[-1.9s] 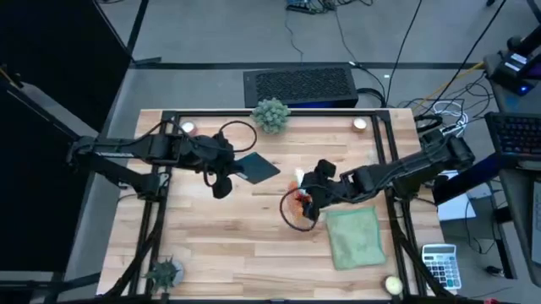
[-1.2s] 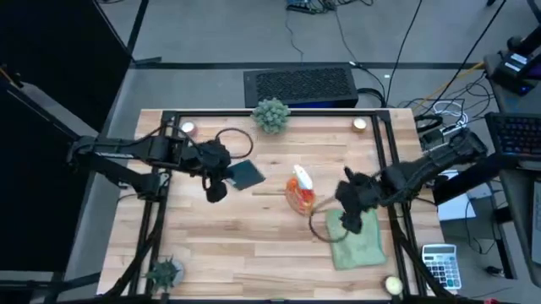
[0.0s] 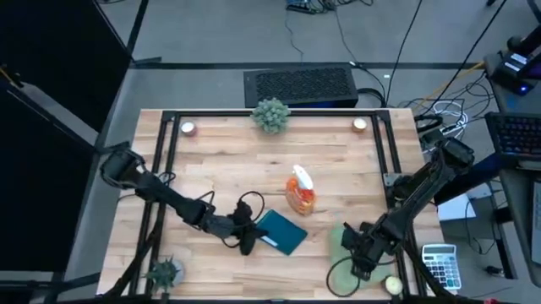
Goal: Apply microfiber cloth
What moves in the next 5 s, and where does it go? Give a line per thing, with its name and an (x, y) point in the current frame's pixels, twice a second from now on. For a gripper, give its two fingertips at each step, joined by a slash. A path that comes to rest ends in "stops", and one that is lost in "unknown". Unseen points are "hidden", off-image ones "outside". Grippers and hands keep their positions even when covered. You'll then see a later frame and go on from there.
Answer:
green microfiber cloth: (357, 257) (282, 232) (280, 228) (278, 224) (286, 232) (290, 243) (278, 236) (281, 236) (283, 236) (278, 235) (270, 233)
right gripper: (343, 246)/(343, 242) (291, 236)/(292, 234) (285, 231)/(286, 228) (279, 225)/(281, 222) (286, 231)/(288, 228) (292, 241)/(293, 238) (279, 234)/(280, 231) (284, 235)/(284, 232) (288, 236)/(289, 233) (280, 234)/(281, 231) (269, 232)/(269, 229)

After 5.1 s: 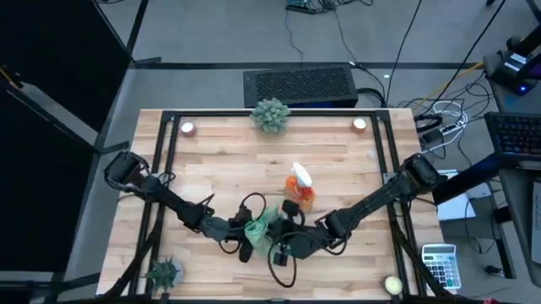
teal-backed tablet: (276, 234) (277, 233) (275, 235) (272, 238) (267, 237) (257, 232) (253, 230) (256, 229) stops
green microfiber cloth: (268, 232) (275, 236) (295, 243) (315, 249) (326, 249) (323, 242) (321, 239) (321, 240) (327, 241) (346, 239) (358, 238)
left gripper: (265, 234)/(263, 236) (266, 234)/(265, 236) (263, 235)/(261, 237) (259, 235)/(258, 238) (253, 235)/(253, 237) (244, 234)/(246, 232) (241, 234)/(243, 232) (240, 241)/(244, 236) (239, 248)/(246, 238) (244, 248)/(246, 233) (249, 244)/(244, 227)
right gripper: (266, 231)/(267, 229) (275, 237)/(276, 234) (297, 243)/(298, 240) (320, 250)/(320, 246) (331, 251)/(332, 248) (327, 244)/(329, 241) (325, 242)/(327, 239) (325, 243)/(326, 240) (328, 242)/(330, 240) (339, 238)/(341, 235) (344, 236)/(346, 232)

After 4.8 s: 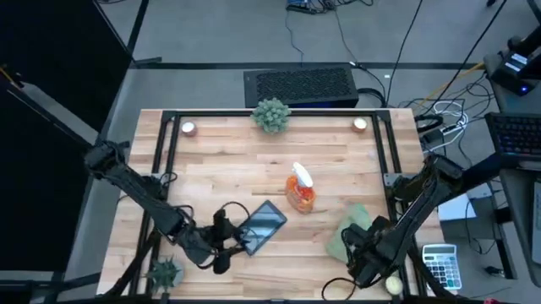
teal-backed tablet: (260, 227) (256, 222) (253, 217) (252, 212) (252, 210) (250, 211) stops
left gripper: (248, 248)/(245, 230) (250, 237)/(244, 223) (251, 228)/(243, 218) (249, 221)/(244, 213) (249, 218)/(244, 211) (251, 219)/(249, 210) (251, 221)/(250, 208) (236, 206)/(235, 195) (214, 178)/(214, 175) stops
right gripper: (346, 236)/(347, 232) (342, 236)/(344, 233) (338, 236)/(341, 233) (337, 234)/(340, 231) (336, 234)/(339, 231) (336, 235)/(339, 231) (328, 235)/(332, 225) (327, 214)/(330, 203) (338, 184)/(338, 181) stops

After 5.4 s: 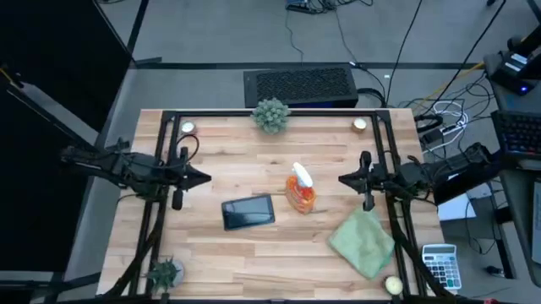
left gripper: (212, 179)/(212, 177) (208, 185)/(208, 182) (215, 175)/(215, 172) (215, 167)/(215, 165) stops
right gripper: (338, 179)/(338, 177) (341, 185)/(341, 182) stops

